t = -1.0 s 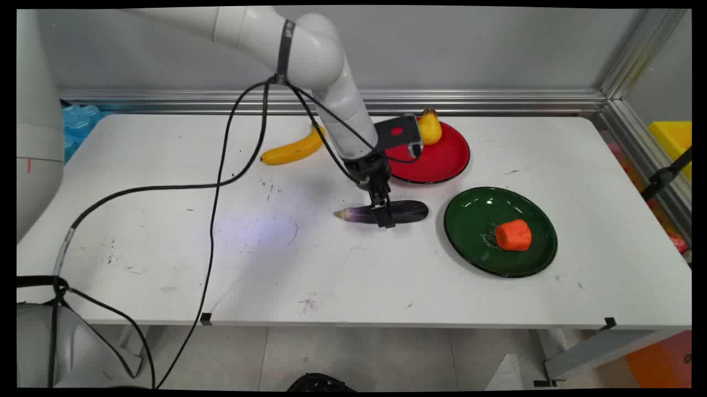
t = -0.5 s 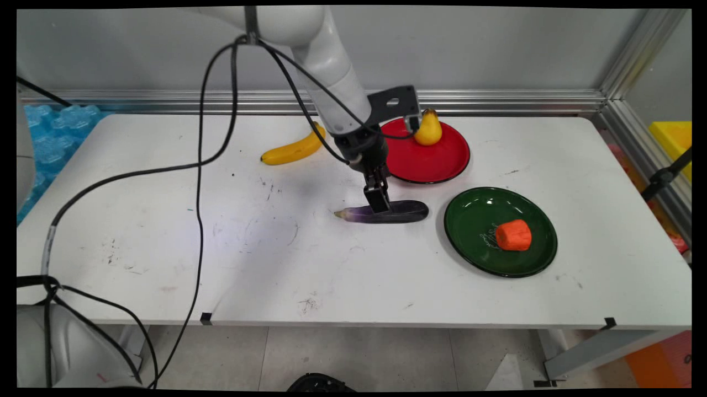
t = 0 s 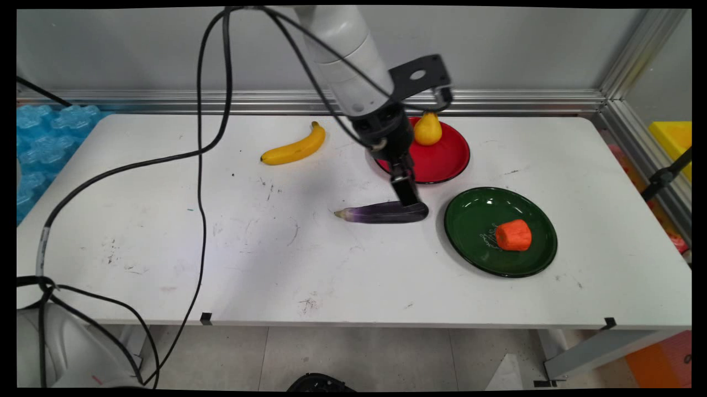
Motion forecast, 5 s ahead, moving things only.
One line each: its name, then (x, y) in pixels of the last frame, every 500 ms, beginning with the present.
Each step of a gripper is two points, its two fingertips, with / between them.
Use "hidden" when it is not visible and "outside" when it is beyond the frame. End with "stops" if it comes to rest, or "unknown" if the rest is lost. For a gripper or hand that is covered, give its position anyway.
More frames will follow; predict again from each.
orange carrot piece: (513, 235) (513, 235) (513, 235) (513, 235) (512, 233) (508, 223) (484, 209) (435, 212) (406, 233) (398, 251) (397, 257)
robot gripper: (411, 204)/(404, 180) (482, 204)/(472, 181) (521, 227)/(509, 204) (529, 248)/(516, 222) (528, 250)/(517, 224) (526, 239)/(515, 215) (500, 227)/(491, 203) (446, 233)/(440, 206) (413, 254)/(408, 225) (407, 271)/(402, 242) (407, 276)/(402, 247)

